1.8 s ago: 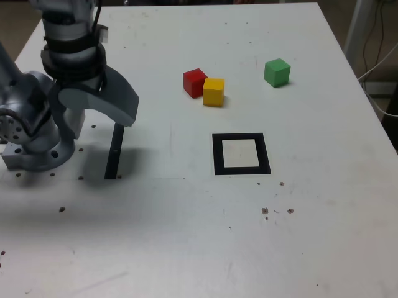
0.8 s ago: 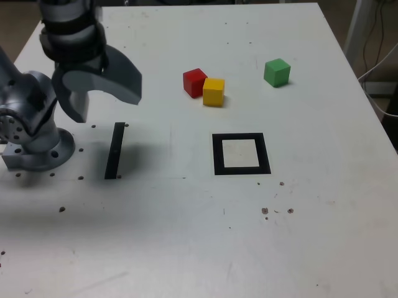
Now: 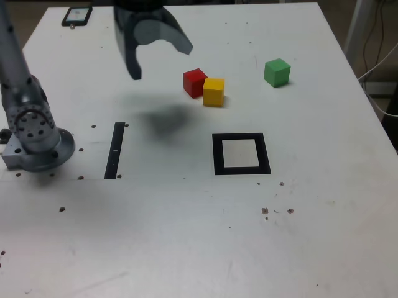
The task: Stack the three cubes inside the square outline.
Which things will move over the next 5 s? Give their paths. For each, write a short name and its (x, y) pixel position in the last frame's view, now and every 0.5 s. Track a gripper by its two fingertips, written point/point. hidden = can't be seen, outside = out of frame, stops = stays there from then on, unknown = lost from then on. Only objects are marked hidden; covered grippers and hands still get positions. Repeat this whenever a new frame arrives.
red cube: (195, 83) (195, 83) (195, 83) (195, 83) (195, 83) (195, 82) (194, 79) (195, 79) (206, 91) (216, 103) (226, 118)
gripper: (187, 67)/(138, 72) (199, 72)/(157, 77) (209, 79)/(170, 84) (209, 82)/(175, 85) (209, 87)/(180, 90) (205, 90)/(183, 92) (198, 88)/(186, 90) (198, 73)/(185, 74) (222, 71)/(206, 71) (223, 102)/(206, 100) (232, 127)/(215, 125)

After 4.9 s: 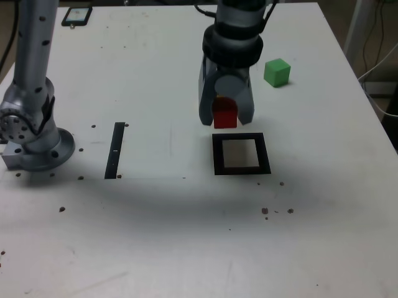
red cube: (225, 113) (230, 138) (236, 146) (241, 142) (239, 143) (236, 145) stops
gripper: (232, 122)/(215, 120) (236, 161)/(218, 158) (244, 149)/(226, 147) (251, 148)/(230, 146) (264, 156)/(221, 151) (273, 147)/(221, 143) (251, 98)/(200, 97) (245, 74)/(197, 73) (239, 93)/(196, 89) (234, 99)/(202, 96) (211, 100)/(198, 98)

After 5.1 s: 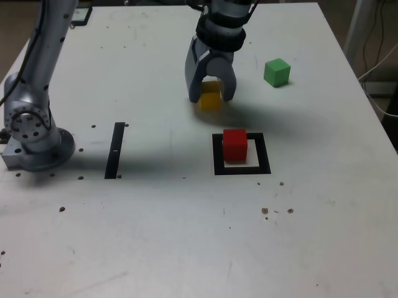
yellow cube: (210, 96) (209, 94) (219, 76) (220, 100) (222, 123) (226, 126) (229, 122) (233, 123) (235, 127) stops
gripper: (211, 100)/(199, 98) (206, 96)/(200, 95) (217, 78)/(210, 77) (225, 101)/(217, 99) (220, 125)/(212, 124) (225, 127)/(216, 125) (226, 126)/(217, 124) (234, 126)/(223, 125) (257, 133)/(223, 129) (273, 124)/(217, 119) (280, 89)/(223, 85)

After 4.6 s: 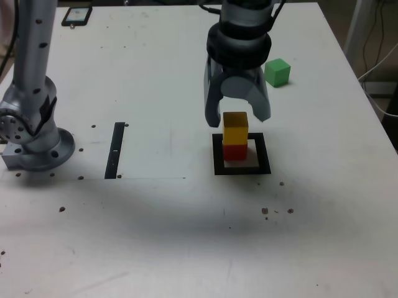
green cube: (277, 73) (277, 73) (277, 73) (277, 73) (278, 73) (279, 73) (280, 73) (282, 72) (279, 74) (270, 52) (256, 56)
gripper: (273, 122)/(217, 117) (284, 75)/(227, 72) (293, 51)/(243, 51) (299, 57)/(253, 59) (307, 66)/(264, 69) (308, 78)/(271, 80) (284, 75)/(272, 77) (289, 77)/(278, 78) (281, 76)/(276, 76) (285, 45)/(279, 45) (241, 58)/(234, 58)

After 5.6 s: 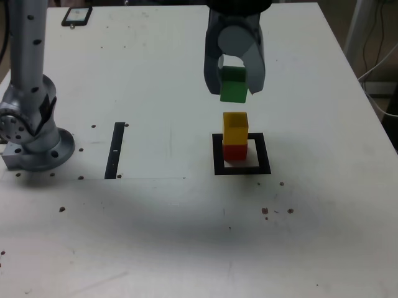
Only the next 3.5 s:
green cube: (234, 84) (230, 100) (234, 108) (240, 112) stops
gripper: (234, 88)/(227, 87) (230, 104)/(223, 104) (245, 114)/(226, 112) (279, 114)/(226, 110) (274, 97)/(213, 94) (210, 83)/(148, 78) (158, 121)/(101, 111) (143, 134)/(88, 125)

